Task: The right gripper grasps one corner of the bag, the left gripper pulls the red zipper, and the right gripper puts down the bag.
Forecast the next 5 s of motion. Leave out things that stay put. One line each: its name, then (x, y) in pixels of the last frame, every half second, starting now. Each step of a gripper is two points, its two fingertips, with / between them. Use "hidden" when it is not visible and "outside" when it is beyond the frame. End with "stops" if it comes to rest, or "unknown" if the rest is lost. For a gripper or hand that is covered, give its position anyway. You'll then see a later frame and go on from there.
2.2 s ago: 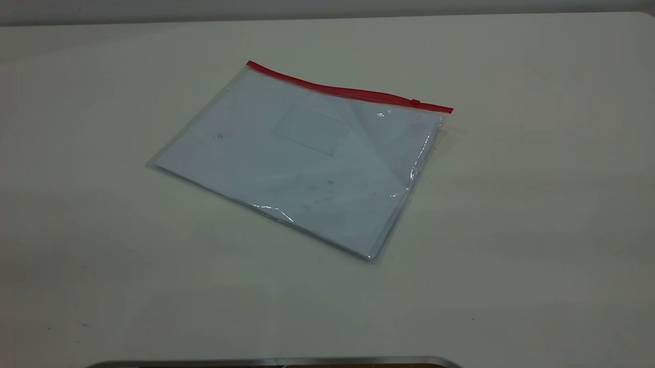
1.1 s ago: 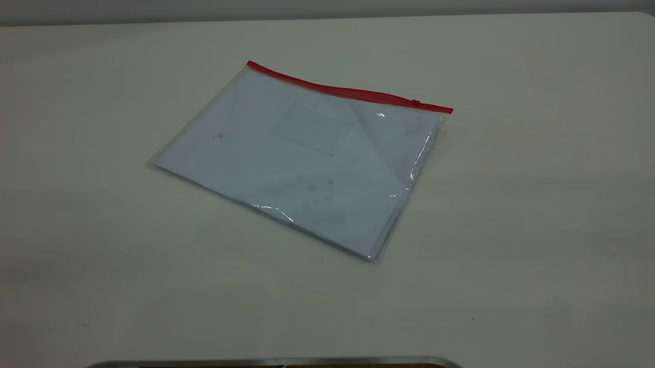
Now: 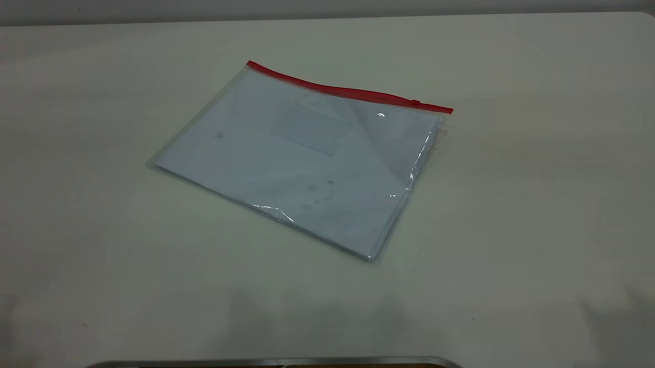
clear document bag with red zipper: (306, 155) (306, 155) (306, 155) (306, 155) (305, 154) (295, 161) (313, 166) (292, 165) (278, 165) stops
red zipper slider: (414, 103) (414, 103) (414, 103) (414, 102) (412, 97) (397, 94) (391, 69) (356, 52) (341, 50) stops
robot's left gripper: outside outside outside outside outside outside outside outside (300, 1)/(318, 5) (357, 45)/(374, 49) (360, 54)/(374, 56)
robot's right gripper: outside (568, 55)/(610, 63) (468, 107)/(497, 114) (429, 126)/(451, 134) (406, 125)/(424, 132) (403, 117)/(404, 118) (436, 137)/(437, 137) (357, 82)/(358, 82) stops

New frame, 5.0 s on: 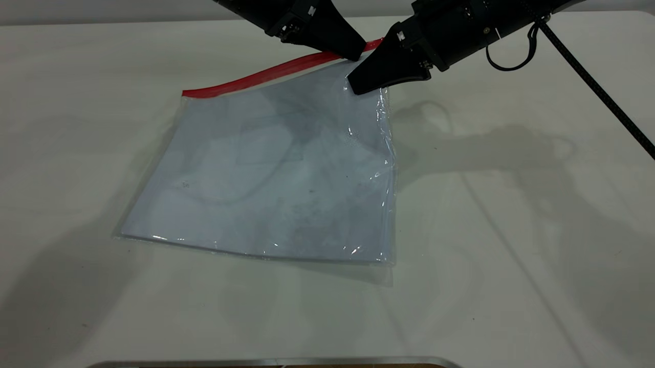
clear document bag with red zipper: (278, 165) (284, 161) (294, 156) (305, 150) (327, 144) (334, 143) (336, 145) (336, 144) (337, 143) (342, 150) (346, 163)
red zipper slider: (341, 51) (347, 50) (351, 48) (354, 45) (346, 47) (308, 55) (261, 78) (226, 89) (191, 101) (200, 108) (221, 111)
robot's left gripper: (360, 54)/(374, 56) (367, 52)/(370, 53) (369, 49)/(372, 49) (368, 47)/(371, 48) (363, 52)/(365, 53) (315, 55)/(317, 56) (265, 87)/(267, 89) (224, 93)/(226, 94) (193, 106)/(196, 108) (195, 103)/(199, 105) outside
robot's right gripper: (356, 82)/(357, 82) (365, 76)/(366, 76) (374, 69)/(375, 70) (385, 63)/(386, 64) (405, 52)/(406, 53) (409, 44)/(409, 45) (412, 42)/(413, 42) (412, 39)/(413, 40) (413, 39)/(413, 40) (415, 41)/(416, 41) (419, 78)/(436, 75)

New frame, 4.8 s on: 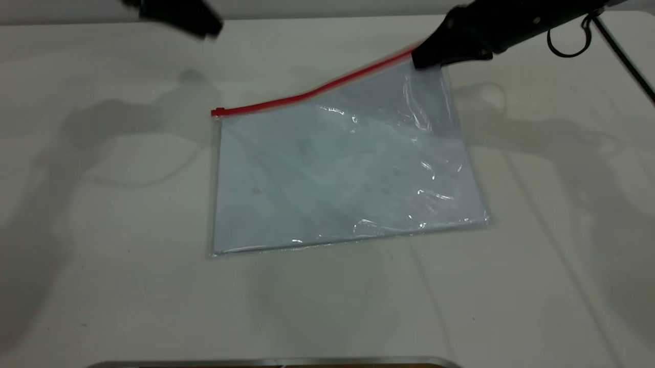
robot's left gripper: (217, 33)/(230, 31) outside outside outside outside outside outside outside outside outside outside
robot's right gripper: (417, 58)/(425, 59) (447, 78)/(472, 70) (466, 5)/(490, 7) outside outside outside outside outside outside outside outside

